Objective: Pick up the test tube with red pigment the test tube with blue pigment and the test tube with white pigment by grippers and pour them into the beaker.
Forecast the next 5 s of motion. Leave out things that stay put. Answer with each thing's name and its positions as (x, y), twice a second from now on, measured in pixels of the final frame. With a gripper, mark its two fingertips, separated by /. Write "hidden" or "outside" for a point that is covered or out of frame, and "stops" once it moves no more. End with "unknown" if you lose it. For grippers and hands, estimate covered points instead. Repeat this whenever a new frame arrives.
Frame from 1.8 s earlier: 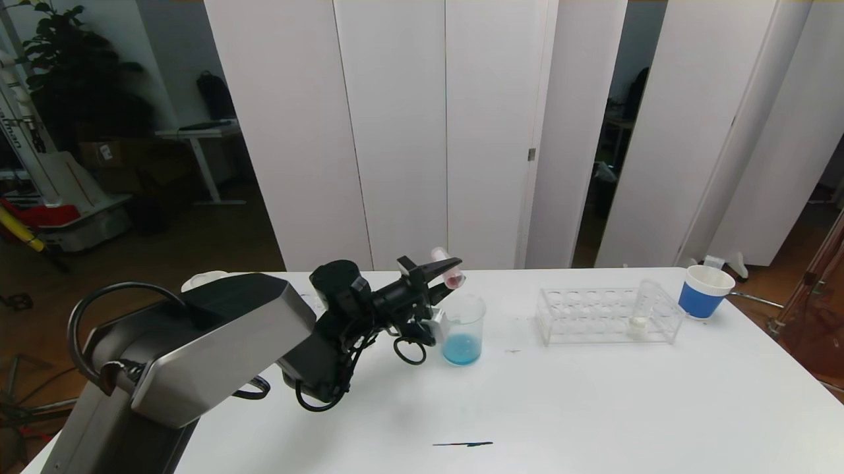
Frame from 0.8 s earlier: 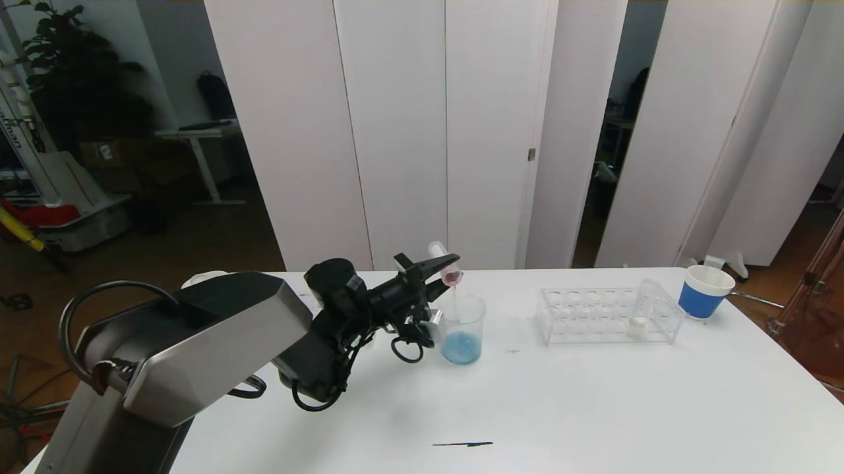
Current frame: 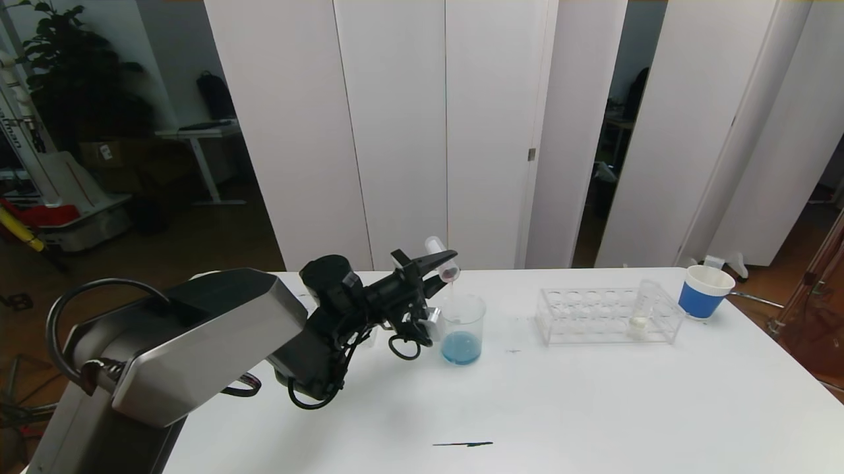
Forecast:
test tube with red pigment: (442, 259) (447, 258) (449, 258) (443, 254) (433, 257) (407, 256) (361, 243) (301, 224) (229, 211) (197, 229) (202, 251)
left gripper: (458, 253)/(448, 279) (463, 252)/(453, 278) (465, 251)/(456, 277) (459, 246)/(451, 272) (447, 246)/(446, 270) (411, 245)/(426, 258) (352, 234)/(380, 235) (289, 213)/(319, 212) (215, 202)/(246, 201) (185, 223)/(215, 222) (191, 245)/(219, 244)

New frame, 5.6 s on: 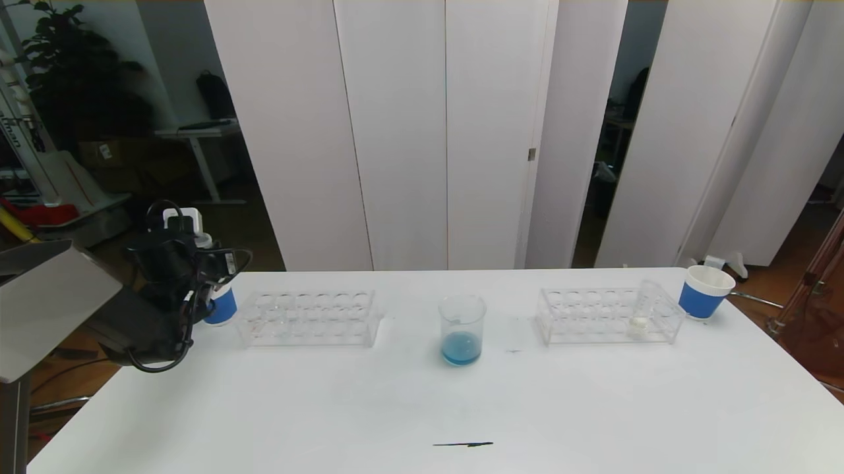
test tube with red pigment: (210, 263) (211, 268) (210, 273) (206, 284) (202, 295) stops
left gripper: (198, 258)/(227, 257) (199, 263)/(228, 262) (197, 268)/(228, 265) (187, 264)/(234, 260) (177, 258)/(241, 254) (127, 218)/(199, 211) (40, 230)/(124, 215) outside outside outside outside

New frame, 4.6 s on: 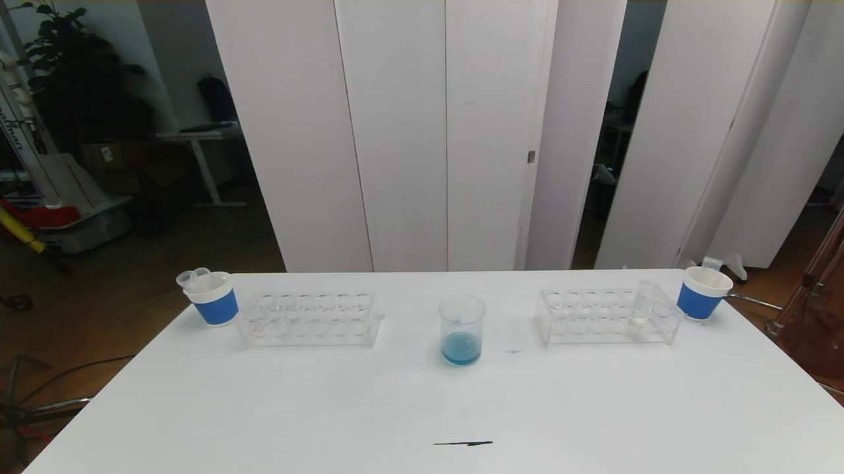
right gripper: outside outside outside outside outside outside outside outside (773, 194)/(810, 199) (701, 274)/(755, 277) (671, 306)/(727, 307)

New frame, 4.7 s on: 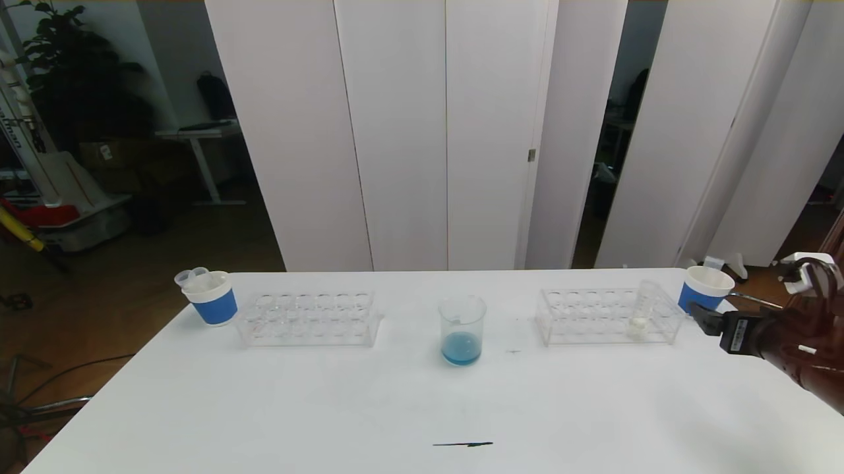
test tube with white pigment: (644, 309) (644, 309) (644, 309) (644, 309) (644, 309) (644, 309) (644, 306) (648, 291) (635, 262) (604, 227) (573, 192)
right gripper: (690, 305)/(745, 307) (655, 307)/(711, 307) (637, 301)/(693, 301) (621, 295)/(678, 294) (613, 296)/(668, 295) (624, 294)/(660, 294) (626, 293)/(657, 293) (630, 279)/(661, 281) (616, 252)/(648, 253) (585, 217)/(616, 217) (554, 182)/(584, 181)

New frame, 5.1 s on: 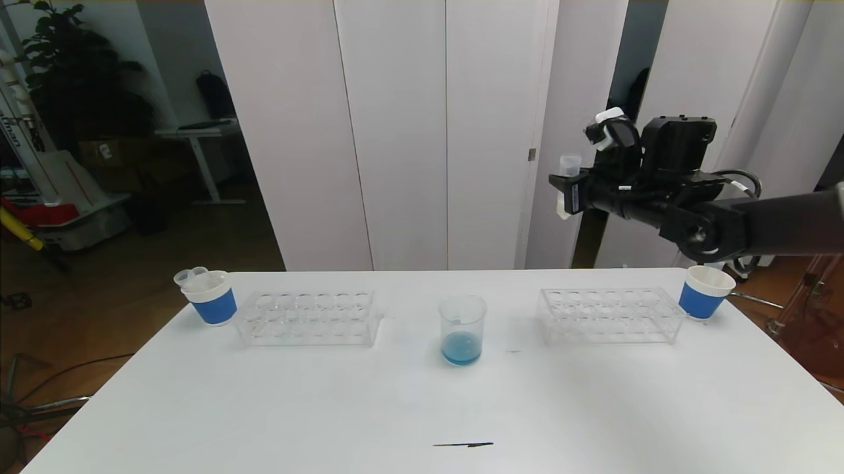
test tube with white pigment: (568, 187) (532, 203) (519, 222) (508, 228) (498, 232) (489, 237) (483, 236) (478, 234) stops
right gripper: (550, 178)/(580, 176) (510, 199)/(540, 189) (489, 218)/(515, 202) (481, 232)/(491, 208) (474, 236)/(481, 214) (468, 241)/(471, 219) (465, 243)/(466, 222) stops

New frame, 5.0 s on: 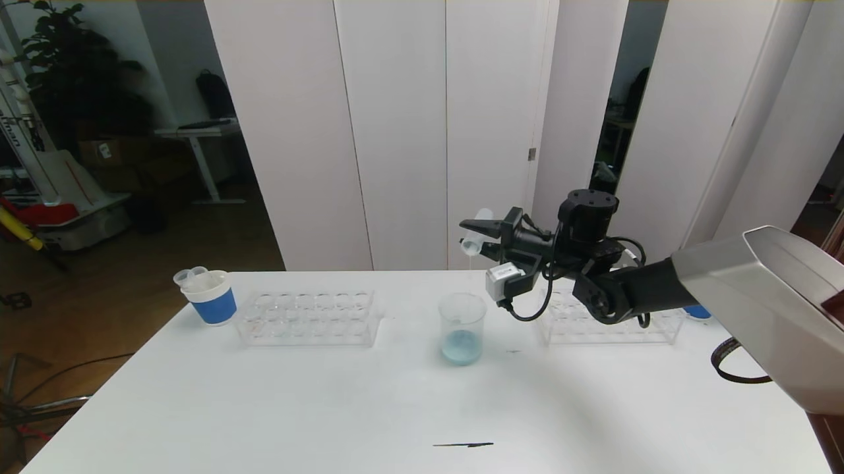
test tube with white pigment: (476, 232) (474, 230) (479, 219) (486, 203) (547, 154) (629, 163) (754, 204) (783, 209) (770, 224) (732, 251) (720, 263)
right gripper: (462, 242)/(460, 222) (459, 241)/(458, 221) (463, 229)/(462, 208) (469, 213)/(468, 190) (525, 167)/(530, 147) (603, 161)/(638, 150) (734, 191)/(767, 193) (765, 196)/(797, 200) (755, 210)/(785, 214) (721, 235)/(749, 241) (709, 248)/(738, 253)

